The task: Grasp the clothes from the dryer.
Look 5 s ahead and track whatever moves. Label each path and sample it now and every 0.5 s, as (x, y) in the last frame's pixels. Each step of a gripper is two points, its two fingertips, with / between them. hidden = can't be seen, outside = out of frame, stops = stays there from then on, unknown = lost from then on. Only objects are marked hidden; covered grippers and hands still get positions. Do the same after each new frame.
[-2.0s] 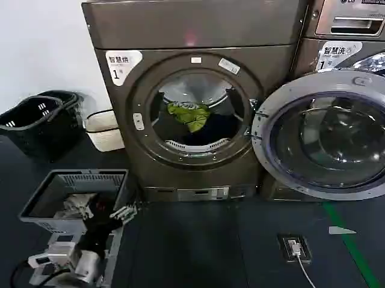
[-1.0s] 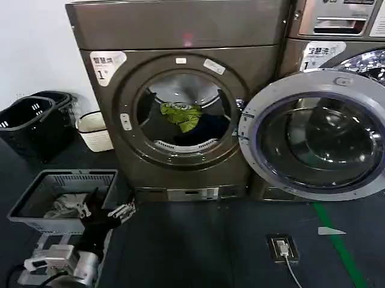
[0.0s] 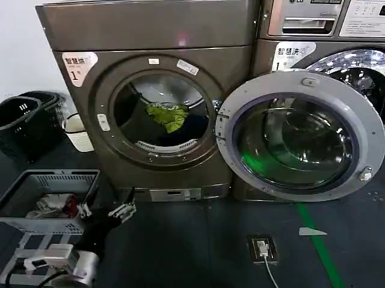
lime green garment: (168, 116) (166, 116) (167, 121) (164, 125) (165, 129) (165, 135) (164, 140) (163, 147) (161, 156) (162, 160) (162, 160)
black robot gripper: (98, 187)/(134, 187) (97, 187)/(133, 187) (99, 186)/(135, 186) (103, 187)/(139, 187) (104, 187)/(140, 187) (105, 187)/(140, 187) (105, 187)/(141, 187) (105, 187)/(141, 187) (105, 187)/(141, 187) (107, 182)/(143, 182) (109, 173)/(144, 173)

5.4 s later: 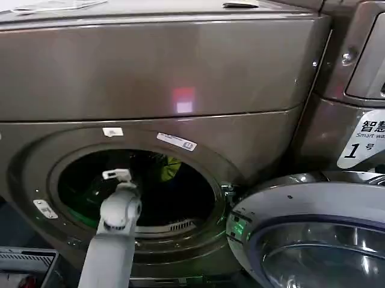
lime green garment: (162, 160) (162, 160) (162, 160) (162, 160) (162, 160) (162, 160) (163, 161) (163, 162) (163, 163) (160, 167) (157, 173)
black robot gripper: (111, 166)/(144, 165) (123, 155)/(154, 155) (134, 151)/(161, 152) (146, 153)/(171, 156) (159, 163)/(183, 169) (158, 169)/(177, 178) (163, 173)/(173, 179) (166, 174)/(171, 176) (167, 171)/(170, 172) (159, 167)/(163, 168) (147, 168)/(151, 168)

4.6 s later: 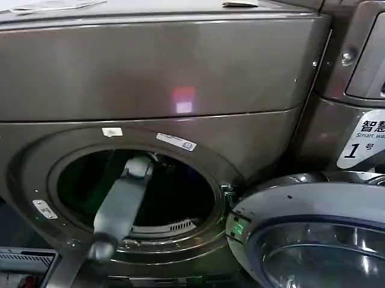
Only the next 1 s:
lime green garment: (159, 167) (156, 175) (153, 180)
black robot gripper: (157, 166)/(161, 167) (144, 168)/(149, 169) (139, 172)/(144, 173)

